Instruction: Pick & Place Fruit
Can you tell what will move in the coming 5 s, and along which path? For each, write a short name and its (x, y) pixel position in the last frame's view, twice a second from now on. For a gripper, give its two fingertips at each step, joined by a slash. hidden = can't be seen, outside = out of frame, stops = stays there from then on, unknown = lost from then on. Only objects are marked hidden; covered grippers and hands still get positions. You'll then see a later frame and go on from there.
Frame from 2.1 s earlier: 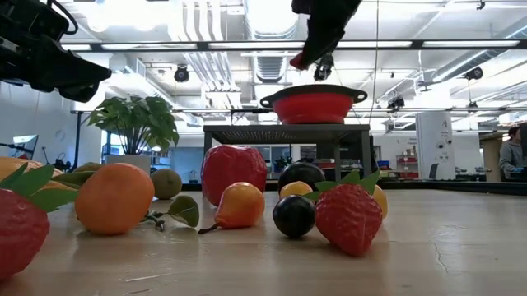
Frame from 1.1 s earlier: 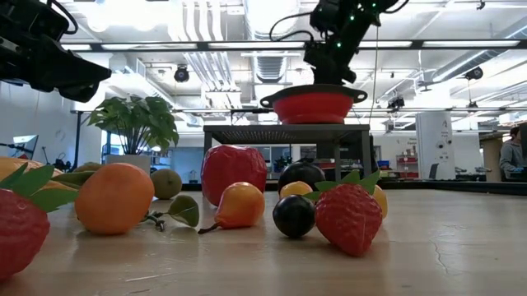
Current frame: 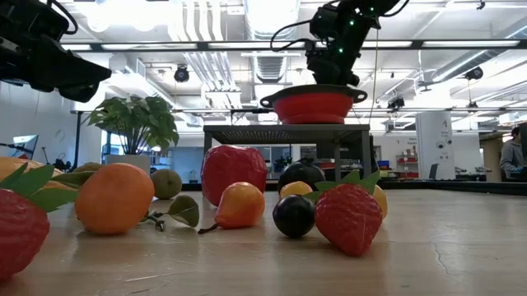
robot's right gripper: (317, 106)/(325, 107) (315, 83)/(321, 86) (322, 78)/(324, 81) (329, 67)/(327, 72) (352, 97)/(346, 99) (367, 129)/(359, 128) (371, 126)/(359, 129) (370, 141)/(351, 145) (375, 170)/(351, 170) (370, 173)/(352, 174) (370, 212)/(354, 206)

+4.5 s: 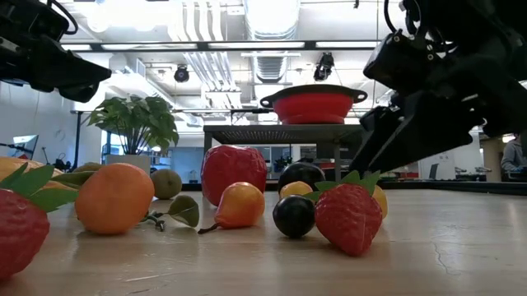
small yellow-red pear: hidden hidden hidden (366, 184) (341, 101) (315, 30) (310, 60) hidden hidden hidden hidden
robot's right gripper: (370, 173)/(352, 174) (370, 212)/(354, 206) (364, 210)/(353, 206) (363, 204)/(354, 202) (340, 102)/(334, 105) (311, 35)/(310, 38) (305, 65)/(308, 67) (312, 106)/(316, 107) (313, 118)/(317, 118) (312, 111)/(319, 111) (313, 91)/(322, 93)

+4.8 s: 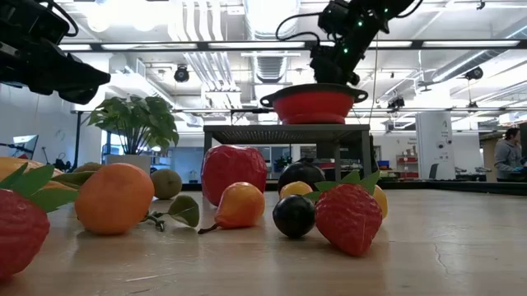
small yellow-red pear: (368, 205) (368, 205) (368, 205) (368, 205) (368, 205) (368, 205) (368, 205) (368, 205) (368, 205) (370, 184) (359, 107)
robot's right gripper: (313, 102)/(321, 103) (317, 72)/(324, 75) (321, 38)/(326, 42) (326, 31)/(327, 37) (376, 15)/(366, 26) outside/(405, 26) (439, 67)/(385, 90) (395, 170)/(351, 166) (372, 225)/(339, 207) (364, 221)/(346, 211) (368, 97)/(355, 100)

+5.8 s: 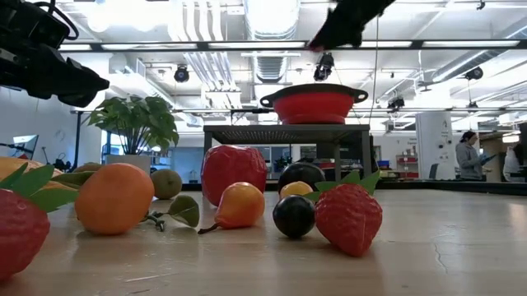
small yellow-red pear: (296, 198) (296, 198) (296, 198) (296, 198) (296, 198) (296, 198) (296, 198) (296, 198) (296, 191) (297, 154) (297, 117)
robot's right gripper: (311, 49)/(313, 53) (310, 107)/(314, 108) (309, 100)/(316, 102) (315, 59)/(319, 65) (360, 17)/(339, 36) (413, 32)/(361, 59) (328, 125)/(303, 127) (316, 158)/(292, 157) (310, 197)/(286, 187) (302, 218)/(287, 207) (299, 190)/(291, 187)

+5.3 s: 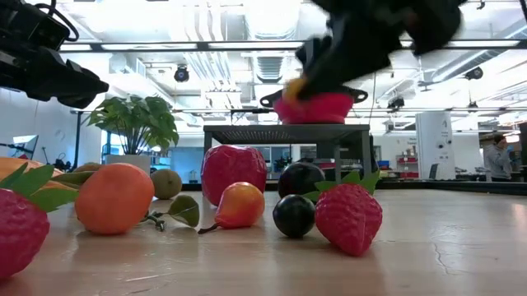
small yellow-red pear: (297, 95) (299, 33) hidden hidden hidden hidden hidden hidden hidden hidden hidden
robot's right gripper: (298, 98)/(289, 101) (295, 35)/(295, 39) (304, 75)/(307, 78) (301, 101)/(307, 104) (297, 79)/(305, 86) (293, 55)/(296, 64) (305, 28)/(298, 43) (357, 14)/(331, 42) outside/(350, 14) (385, 71)/(323, 95) (396, 249)/(332, 222)

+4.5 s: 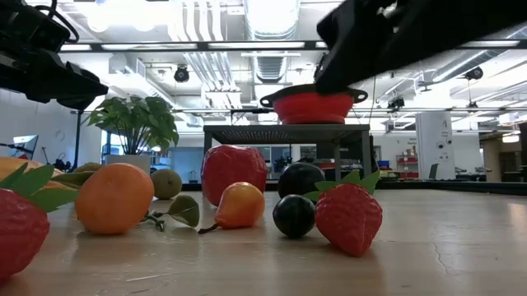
red strawberry with green leaves: (348, 215) (350, 212) (357, 216) (361, 213) (363, 215) (364, 217) (358, 193) (328, 69) (319, 39) hidden hidden
robot's right gripper: (385, 71)/(323, 95) (396, 249)/(332, 222) (387, 245)/(341, 226) (399, 246)/(360, 231) (407, 241)/(348, 222) (394, 246)/(334, 224) (382, 230)/(349, 220) (335, 41)/(322, 47) (313, 31)/(314, 35) (310, 76)/(314, 79) (301, 112)/(306, 113)

